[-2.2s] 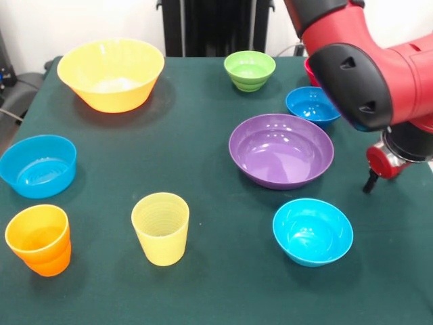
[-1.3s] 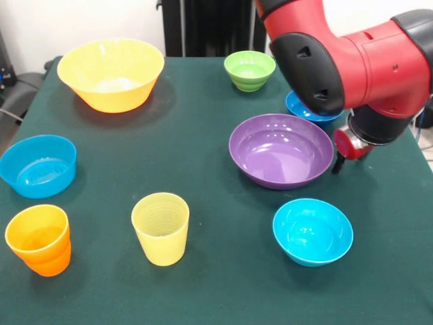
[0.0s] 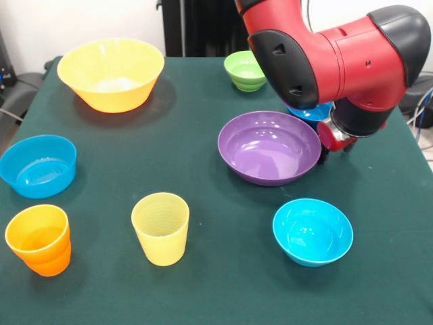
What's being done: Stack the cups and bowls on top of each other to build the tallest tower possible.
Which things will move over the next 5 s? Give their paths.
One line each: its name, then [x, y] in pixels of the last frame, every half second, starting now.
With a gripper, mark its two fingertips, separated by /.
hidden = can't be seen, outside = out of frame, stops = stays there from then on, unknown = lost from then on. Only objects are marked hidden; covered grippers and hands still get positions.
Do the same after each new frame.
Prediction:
gripper: [347, 152]/[328, 161] [347, 149]/[329, 158] [349, 112]/[331, 121] [355, 102]/[336, 111] [356, 102]/[337, 111] [361, 114]/[343, 123] [367, 122]/[348, 132] [368, 122]/[350, 132] [369, 123]/[351, 133] [370, 126]/[352, 136] [376, 134]/[358, 144]

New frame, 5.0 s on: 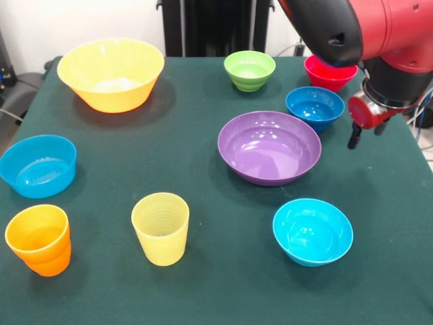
gripper: [376, 134]/[358, 144] [385, 153]/[364, 163] [366, 161]/[344, 170] [334, 164]/[313, 173] [336, 150]/[316, 158] [343, 119]/[324, 128] [345, 119]/[325, 128] [345, 132]/[325, 141] [342, 135]/[321, 144] [334, 136]/[312, 145] [332, 137]/[311, 146]

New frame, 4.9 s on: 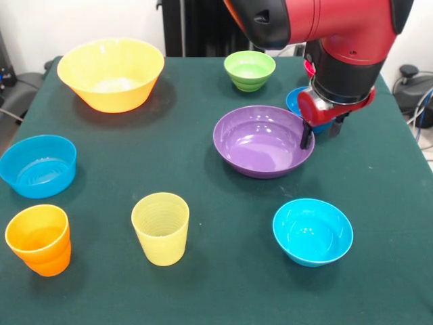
wide purple bowl: [264, 142] [264, 142] [264, 142] [264, 142] [268, 150] [270, 151] [276, 153] [291, 153] [313, 147] [318, 136] [313, 128]
gripper: [332, 137]/[312, 146] [331, 138]/[311, 147] [329, 140]/[309, 149] [328, 142]/[308, 150] [318, 146]/[318, 146] [319, 146]/[319, 146] [325, 141]/[325, 141] [335, 128]/[335, 128] [356, 107]/[356, 107] [359, 98]/[359, 98] [350, 89]/[350, 89]

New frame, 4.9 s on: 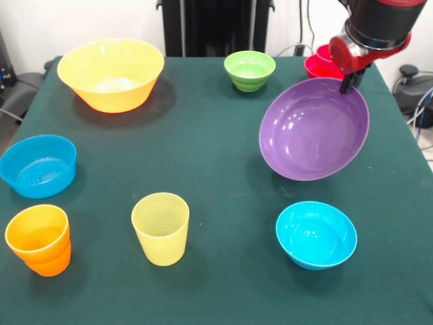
wide purple bowl: [314, 129] [310, 123] [310, 123] [305, 120] [296, 119] [289, 116] [291, 110] [302, 93] [323, 67] [325, 57] [323, 47]
gripper: [353, 91]/[353, 91] [348, 84]/[348, 84] [347, 83]/[347, 83] [344, 82]/[344, 82] [335, 82]/[335, 82] [326, 80]/[326, 80] [329, 73]/[329, 73] [342, 52]/[342, 52] [363, 26]/[363, 26] [365, 16]/[365, 16] [362, 7]/[362, 7]

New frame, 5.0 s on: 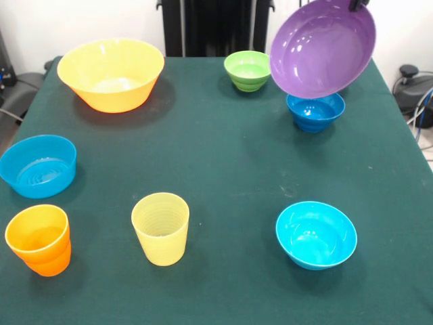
wide purple bowl: [323, 47] [320, 44] [318, 44] [317, 44] [316, 44] [313, 43] [290, 112] [257, 143] [259, 143] [261, 143] [262, 143]
small dark blue bowl: [315, 108] [315, 108] [315, 108] [315, 108] [315, 108] [315, 108] hidden [315, 113] [325, 114] [330, 111] [319, 106]
gripper: [362, 7]/[362, 7] [359, 4]/[359, 4] [358, 4]/[358, 4] [356, 4]/[356, 4] [354, 4]/[354, 4] [352, 2]/[352, 2] outside/[341, 6] outside/[338, 2] outside/[339, 1] [376, 80]/[356, 89] [393, 133]/[376, 142]

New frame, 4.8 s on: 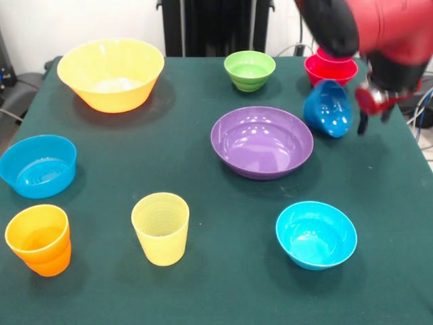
small dark blue bowl: [327, 108] [311, 103] stops
gripper: [385, 124]/[368, 134] [395, 135]/[376, 143] [396, 136]/[376, 144] [395, 136]/[375, 142] [381, 117]/[361, 123] [373, 108]/[352, 113] [363, 103]/[343, 107] [358, 110]/[338, 115] [358, 113]/[338, 118] [359, 111]/[338, 116] [358, 99]/[338, 104]

